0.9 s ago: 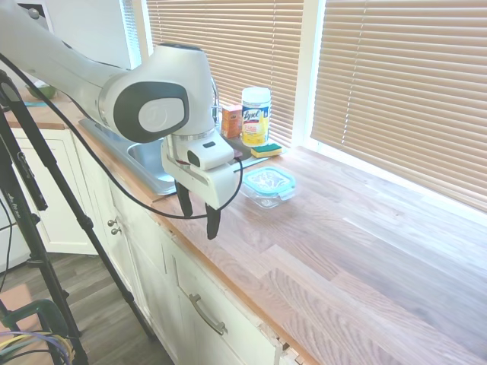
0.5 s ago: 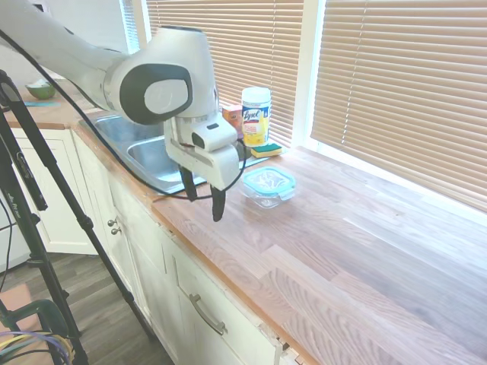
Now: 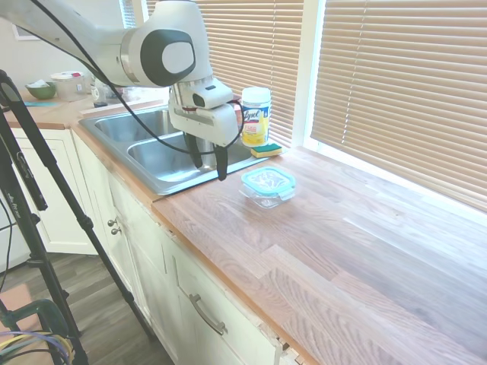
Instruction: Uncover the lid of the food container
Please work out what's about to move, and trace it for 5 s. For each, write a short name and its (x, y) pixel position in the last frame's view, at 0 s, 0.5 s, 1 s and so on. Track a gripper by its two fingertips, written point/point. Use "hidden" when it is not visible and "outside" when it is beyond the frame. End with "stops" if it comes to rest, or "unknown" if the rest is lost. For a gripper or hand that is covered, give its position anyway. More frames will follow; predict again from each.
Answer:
clear lid with turquoise rim: (269, 181) (269, 181) (269, 181) (269, 181) (269, 181) (269, 181) (269, 181) (269, 181) (269, 180) (270, 176) (274, 172)
gripper: (223, 174)/(202, 164) (232, 152)/(214, 150) (241, 155)/(228, 161) (248, 161)/(237, 172) (252, 159)/(242, 172) (253, 162)/(244, 176) (258, 167)/(249, 181) (259, 166)/(251, 178) (258, 168)/(253, 174) (255, 165)/(255, 165) (269, 149)/(269, 149)

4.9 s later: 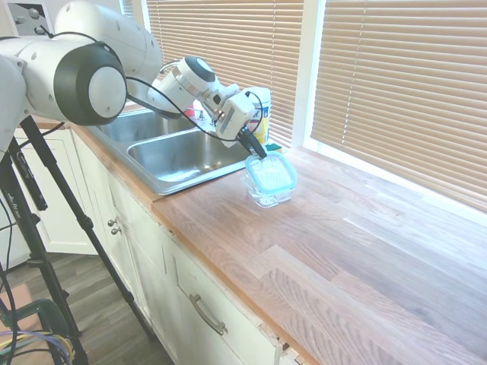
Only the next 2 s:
clear lid with turquoise rim: (271, 173) (283, 172) (286, 189) (284, 224) (270, 239)
gripper: (262, 155)/(262, 155) (285, 150)/(285, 150) (294, 170)/(294, 170) (290, 228)/(290, 228) (279, 250)/(279, 250)

